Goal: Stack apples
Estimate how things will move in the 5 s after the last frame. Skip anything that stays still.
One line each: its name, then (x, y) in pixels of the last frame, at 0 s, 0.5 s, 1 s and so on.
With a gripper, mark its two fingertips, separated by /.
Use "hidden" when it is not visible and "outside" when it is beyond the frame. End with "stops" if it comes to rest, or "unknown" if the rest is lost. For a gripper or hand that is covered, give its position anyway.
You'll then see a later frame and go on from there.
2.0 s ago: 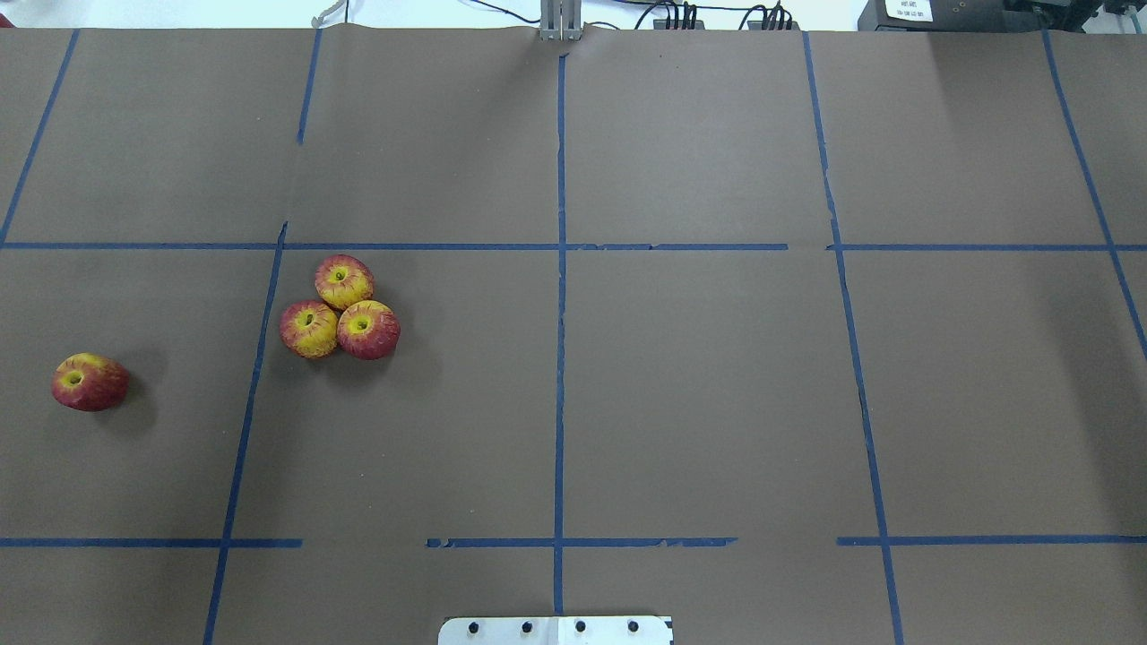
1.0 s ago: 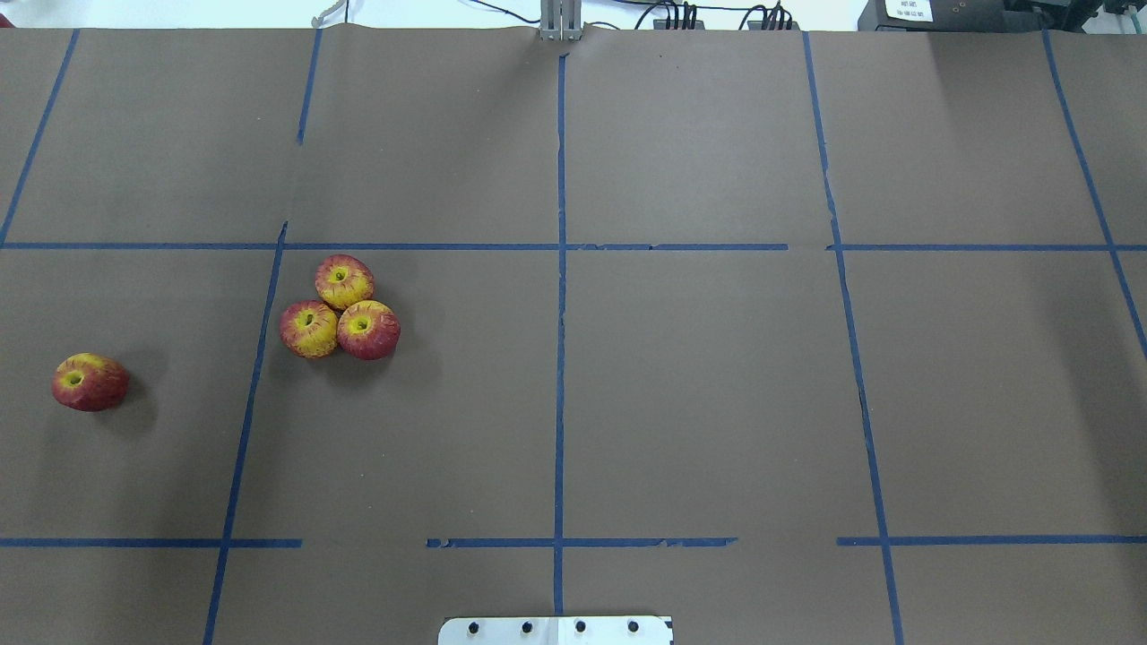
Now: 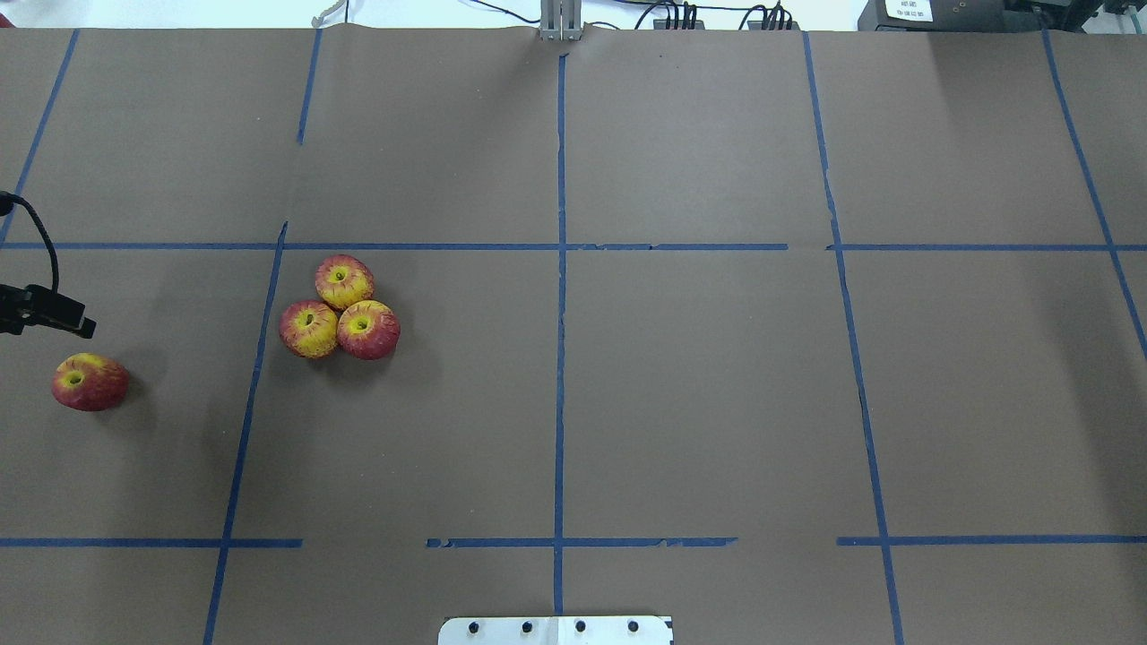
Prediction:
red-yellow apple: (90, 382) (90, 382) (90, 382) (99, 380) (161, 339) (234, 317) (307, 304) (323, 303) stops
robot's left gripper: (24, 330)/(88, 334) (44, 354)/(110, 358) (65, 385)/(130, 390) (76, 394)/(137, 399) (130, 361)/(179, 364) (262, 300)/(313, 296) (305, 316)/(356, 315) (303, 320)/(354, 319) (297, 316)/(358, 315) (238, 244)/(314, 239) (48, 143)/(134, 148)

